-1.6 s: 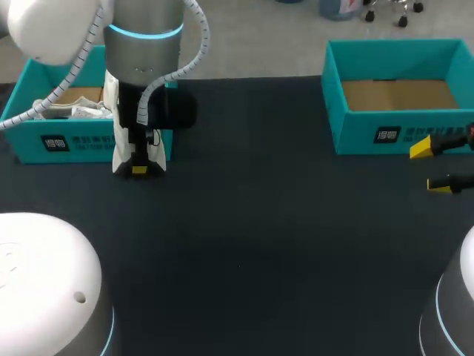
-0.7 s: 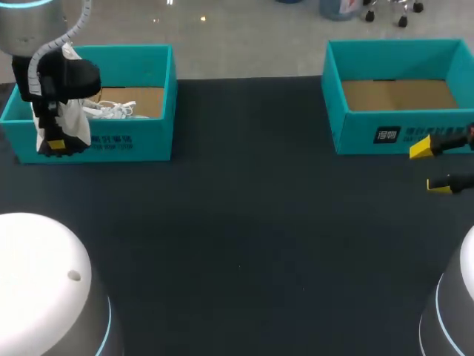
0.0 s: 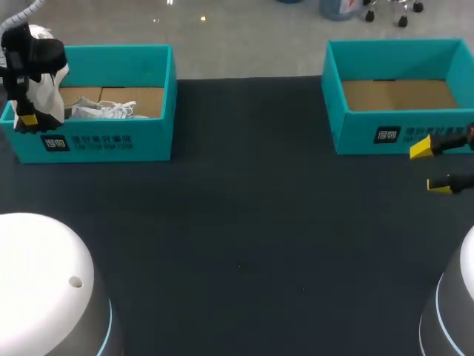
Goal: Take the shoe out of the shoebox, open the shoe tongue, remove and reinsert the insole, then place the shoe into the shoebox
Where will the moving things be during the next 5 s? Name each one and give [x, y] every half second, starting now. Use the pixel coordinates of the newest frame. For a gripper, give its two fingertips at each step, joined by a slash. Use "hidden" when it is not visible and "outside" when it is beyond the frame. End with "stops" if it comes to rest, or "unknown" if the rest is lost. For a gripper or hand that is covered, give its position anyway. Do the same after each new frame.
white sneaker with black logo: [40, 80] [31, 64] [23, 51] [16, 42] [15, 31] [27, 24] [41, 24] [54, 26] [63, 31] [67, 39] [71, 45]
robot's left gripper: [35, 120]/[34, 125] [20, 96]/[19, 101] [20, 85]/[20, 90] [13, 79]/[13, 84] [7, 61]/[6, 66] [10, 54]/[9, 59] [12, 50]/[7, 53] [12, 50]/[5, 53] [12, 46]/[4, 48] [7, 40]/outside [8, 42]/[1, 41]

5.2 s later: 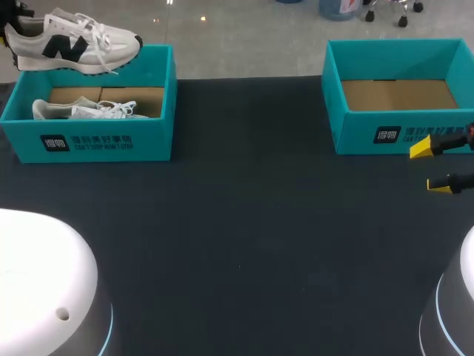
white sneaker with black logo: [74, 45] [82, 57] [91, 69] [101, 81] [106, 92] stops
robot's left gripper: [12, 44]/[5, 43] [25, 58]/[18, 58] [36, 73]/[29, 73] [49, 83]/[42, 83] [56, 95]/[50, 95] [65, 97]/[45, 95] [71, 78]/[39, 78] [61, 56]/[27, 58] [51, 49]/[16, 48] [50, 49]/[16, 47] [46, 64]/[12, 62]

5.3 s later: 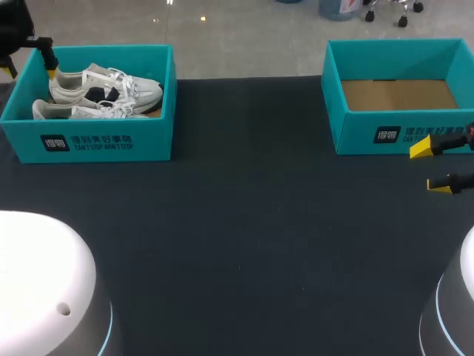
white sneaker with black logo: [93, 123] [93, 123] [93, 123] [93, 123] [93, 123] [93, 123] [93, 123] [93, 122] [92, 116] [87, 102] [81, 84]
robot's left gripper: [50, 78]/[15, 76] [47, 91]/[10, 90] [38, 98]/[16, 98] [37, 107]/[19, 106] [41, 110]/[26, 109] [47, 114]/[31, 114] [50, 122]/[34, 122] [45, 126]/[37, 126] [41, 123]/[36, 122] [33, 107]/[27, 106] [23, 86]/[17, 85]

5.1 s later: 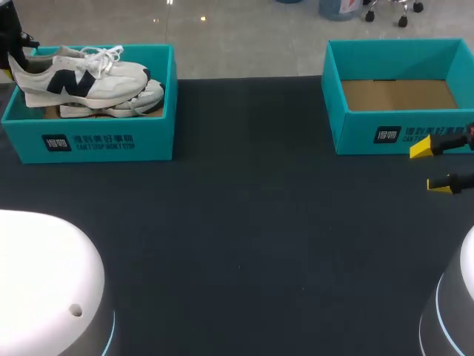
white sneaker with black logo: [79, 80] [75, 65] [77, 62] [87, 61] [106, 66] [133, 73] [168, 84] [200, 98] [222, 117] [237, 136] [244, 145]
robot's left gripper: [21, 81]/[15, 80] [13, 65]/[6, 64] [14, 64]/[7, 64] [20, 63]/[13, 63] [37, 69]/[30, 68] [60, 76]/[53, 75] [97, 85]/[90, 84] [130, 101]/[123, 101] [152, 121]/[145, 121] [166, 142]/[159, 142] [172, 150]/[165, 150]

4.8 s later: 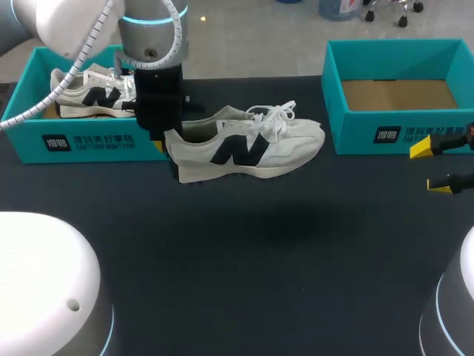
white sneaker with black logo: [244, 145] [244, 145] [243, 167] [244, 190] [246, 201] [248, 205] [250, 209] stops
robot's left gripper: [171, 150]/[164, 149] [172, 150]/[165, 150] [173, 165]/[166, 164] [177, 190]/[171, 189] [186, 209]/[180, 208] [198, 212]/[179, 210] [203, 187]/[166, 200] [192, 186]/[155, 201] [180, 169]/[149, 195] [159, 167]/[137, 201] [151, 169]/[144, 206]

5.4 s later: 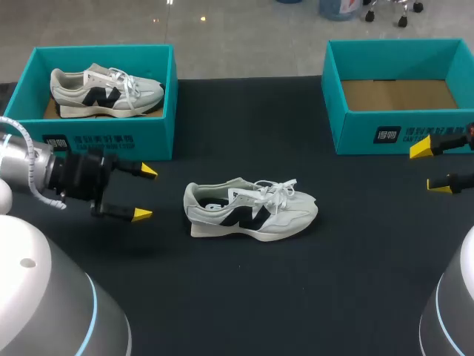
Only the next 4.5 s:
robot's left gripper: [155, 179]/[150, 213] [151, 194]/[148, 228] [148, 198]/[147, 229] [149, 199]/[148, 229] [159, 194]/[157, 224] [158, 194]/[156, 224] [179, 197]/[180, 226] [191, 197]/[191, 226] [201, 199]/[200, 226] [206, 199]/[204, 226]

